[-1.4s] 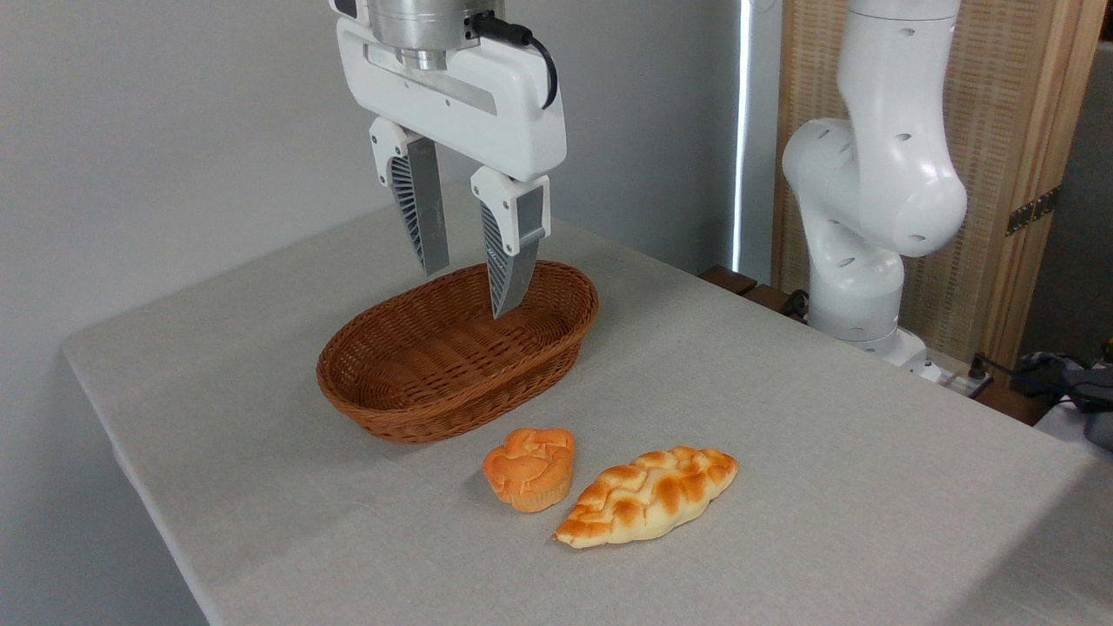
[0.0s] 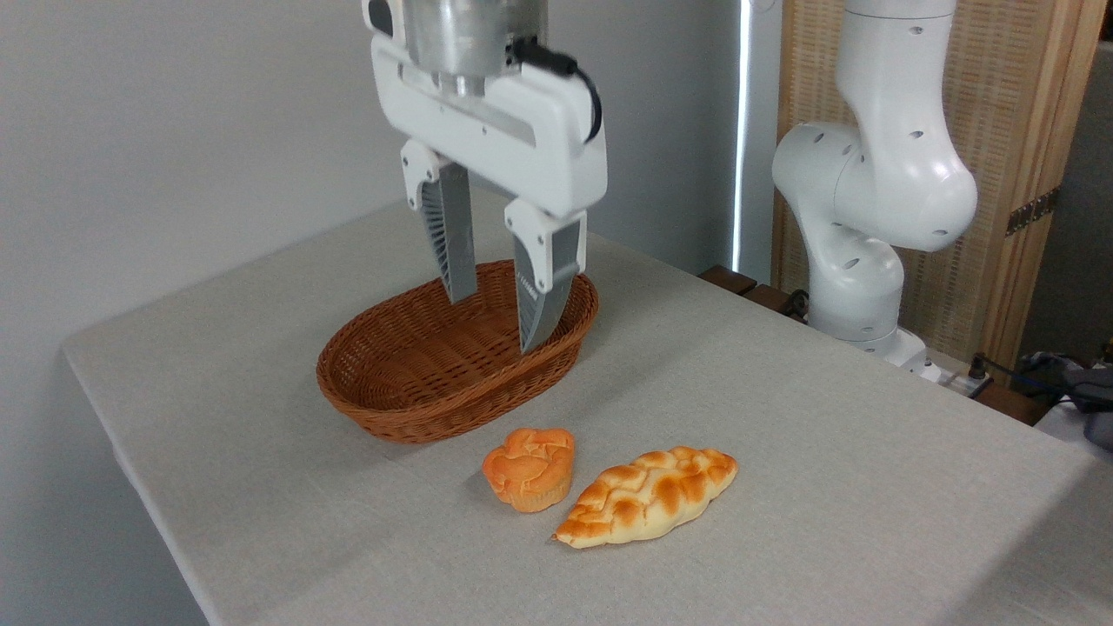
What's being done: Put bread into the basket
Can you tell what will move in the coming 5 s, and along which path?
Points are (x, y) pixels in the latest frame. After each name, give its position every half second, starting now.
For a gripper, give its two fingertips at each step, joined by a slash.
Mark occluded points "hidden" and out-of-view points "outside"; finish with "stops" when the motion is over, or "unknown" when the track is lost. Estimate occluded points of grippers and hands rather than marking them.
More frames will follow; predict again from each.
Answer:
round orange bread bun: (529, 469) (529, 469) (529, 469) (525, 465) (523, 461) (529, 466) (527, 458) (509, 429) (453, 364) (427, 343) (440, 370)
robot gripper: (457, 303)/(527, 351) (473, 363)/(537, 409) (489, 423)/(547, 466) (497, 456)/(551, 499) (500, 456)/(544, 492) (510, 463)/(537, 487) (506, 453)/(532, 475) (488, 420)/(509, 438) (434, 358)/(455, 374) (397, 318)/(428, 343) (390, 315)/(437, 355)

